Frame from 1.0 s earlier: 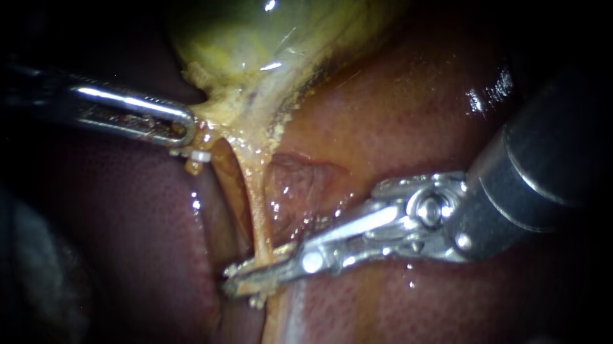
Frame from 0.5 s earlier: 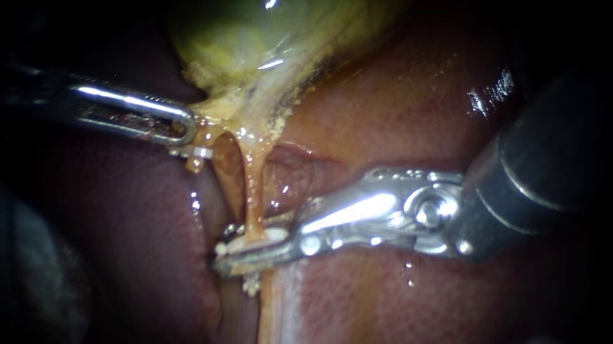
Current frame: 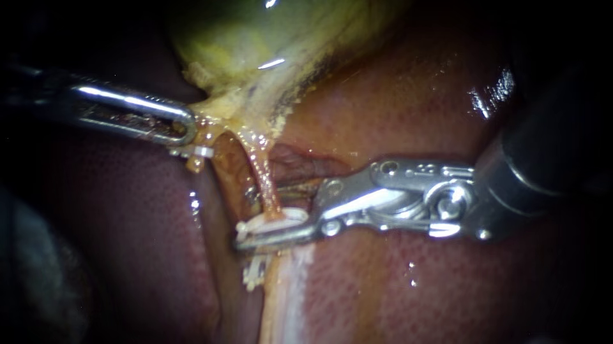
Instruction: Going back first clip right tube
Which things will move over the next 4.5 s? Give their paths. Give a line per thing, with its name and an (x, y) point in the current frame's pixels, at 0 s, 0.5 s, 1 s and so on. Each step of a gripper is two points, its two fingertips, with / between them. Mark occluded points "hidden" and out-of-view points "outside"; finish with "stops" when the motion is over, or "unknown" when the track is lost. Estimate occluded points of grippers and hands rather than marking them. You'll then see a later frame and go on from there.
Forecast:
white surgical clip: (271, 225) (302, 257) (290, 268) (273, 268) (260, 262) (265, 249) (267, 248) (266, 250) (276, 255) (285, 258)
small white surgical clip: (193, 151) (192, 157) (190, 156) (189, 154) (189, 153) (190, 153) (190, 153) (190, 154) (210, 162) (236, 172)
green gallbladder: (276, 46) (276, 49) (276, 48) (275, 47) (275, 47) (275, 47) (275, 47) (275, 47) (283, 52) (288, 57)
thin pale tissue tube: (275, 230) (298, 245) (285, 248) (271, 246) (259, 243) (269, 239) (271, 239) (269, 240) (280, 244) (289, 250)
left gripper: (196, 123)/(192, 139) (196, 128)/(192, 142) (194, 129)/(190, 143) (192, 127)/(188, 142) (192, 126)/(188, 141) (193, 126)/(188, 140) (193, 127)/(189, 141) (193, 127)/(189, 141) (213, 134)/(208, 149) (239, 143)/(234, 159)
right gripper: (250, 193)/(237, 247) (271, 225)/(260, 289) (264, 238)/(259, 303) (260, 247)/(260, 317) (249, 245)/(249, 312) (259, 216)/(255, 275) (304, 194)/(302, 256) (356, 177)/(358, 245) (366, 171)/(368, 238) (370, 175)/(372, 243)

